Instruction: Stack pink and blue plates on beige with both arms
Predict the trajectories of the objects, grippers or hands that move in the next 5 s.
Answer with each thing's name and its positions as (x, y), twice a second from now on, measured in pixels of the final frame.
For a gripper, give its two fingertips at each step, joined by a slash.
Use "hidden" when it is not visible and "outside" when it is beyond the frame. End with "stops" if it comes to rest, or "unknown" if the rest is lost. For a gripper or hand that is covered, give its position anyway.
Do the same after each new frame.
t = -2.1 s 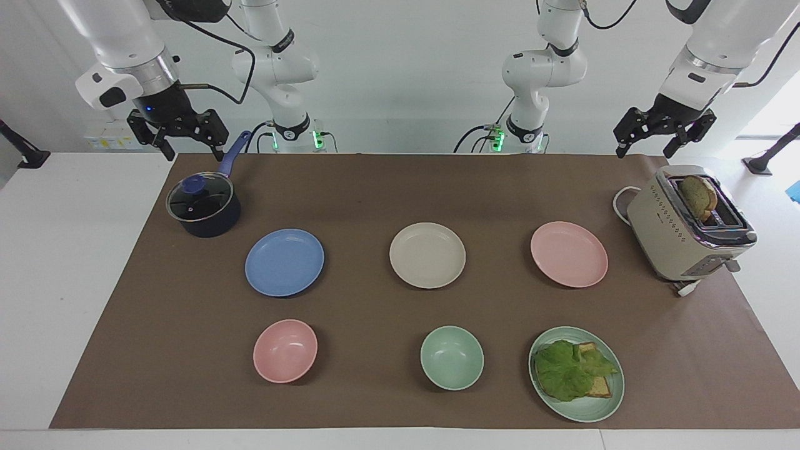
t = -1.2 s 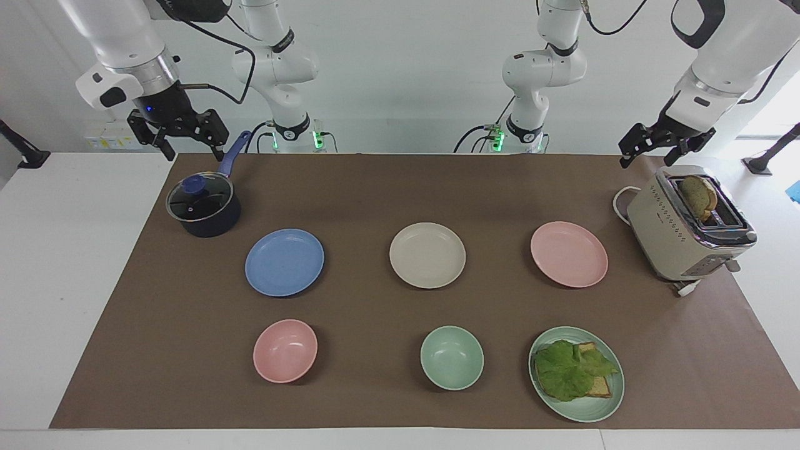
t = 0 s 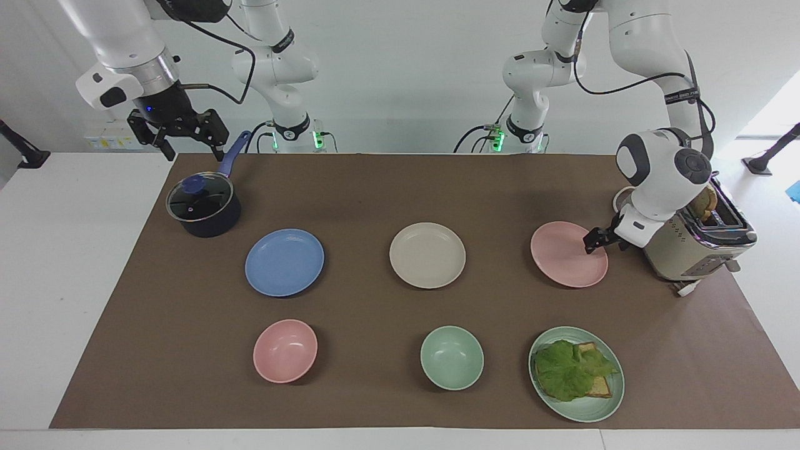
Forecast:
pink plate: (569, 254) (569, 254) (566, 254) (553, 250) (520, 246) (475, 247) (448, 245) (430, 247) (429, 252) stops
robot's left gripper: (590, 251)/(621, 247) (589, 252)/(609, 249) (597, 249)/(599, 249) (598, 235)/(600, 235) (552, 236)/(553, 236) (500, 235)/(502, 234) (465, 235)/(466, 235) (465, 241)/(466, 241) (459, 241)/(466, 240) (452, 242)/(480, 238) (505, 243)/(538, 238)

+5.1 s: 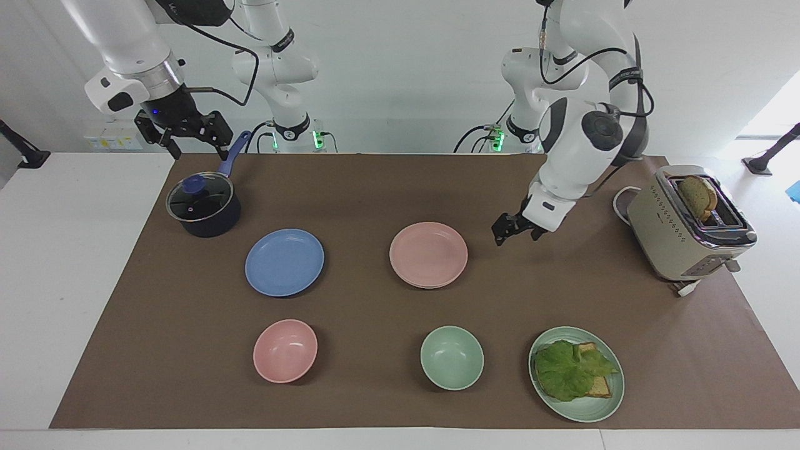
blue plate: (284, 262) (284, 262) (284, 262) (284, 262) (284, 262) (284, 262) (287, 264) (289, 272) (284, 264) (292, 247) (367, 241)
robot's left gripper: (519, 241)/(553, 236) (580, 229)/(618, 225) (610, 197)/(650, 195) (612, 189)/(653, 187) stops
robot's right gripper: (180, 155)/(224, 156) (181, 160)/(225, 161) (200, 207)/(241, 206) (218, 248)/(255, 247) (230, 266)/(265, 263) (233, 275)/(266, 272) (246, 276)/(257, 275) (249, 278)/(250, 277) (239, 261)/(241, 261) (273, 245)/(275, 245) (337, 240)/(339, 240)

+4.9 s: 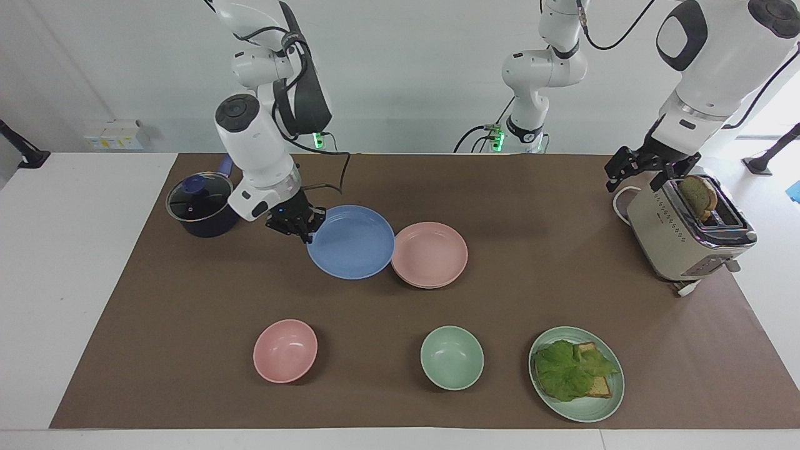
blue plate: (350, 241) (417, 241) (420, 242) (428, 251) stops
robot's right gripper: (321, 240)/(322, 240) (374, 241)/(376, 241) (389, 248)/(391, 248) (389, 254)/(391, 254) (390, 256)/(392, 256) (379, 257)/(400, 254) (333, 253)/(366, 251) (284, 243)/(323, 242) (225, 223)/(266, 225) (200, 185)/(243, 188) (182, 164)/(226, 167)

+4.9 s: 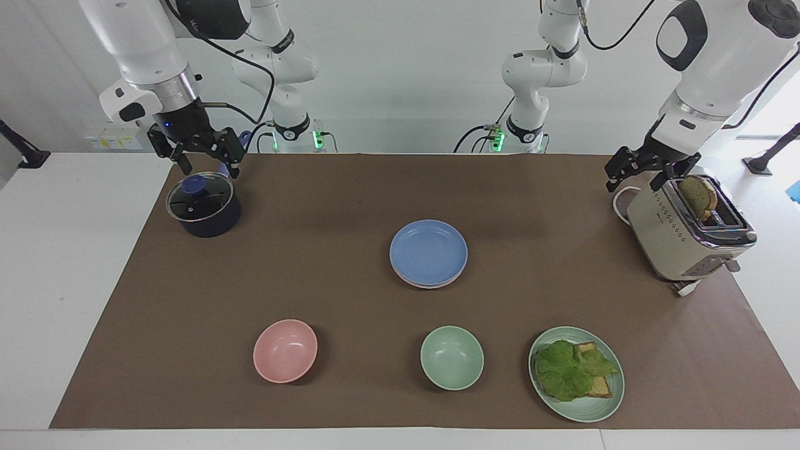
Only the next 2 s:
robot's right gripper: (184, 166)/(229, 170) (178, 155)/(223, 156) (177, 147)/(222, 147) stops

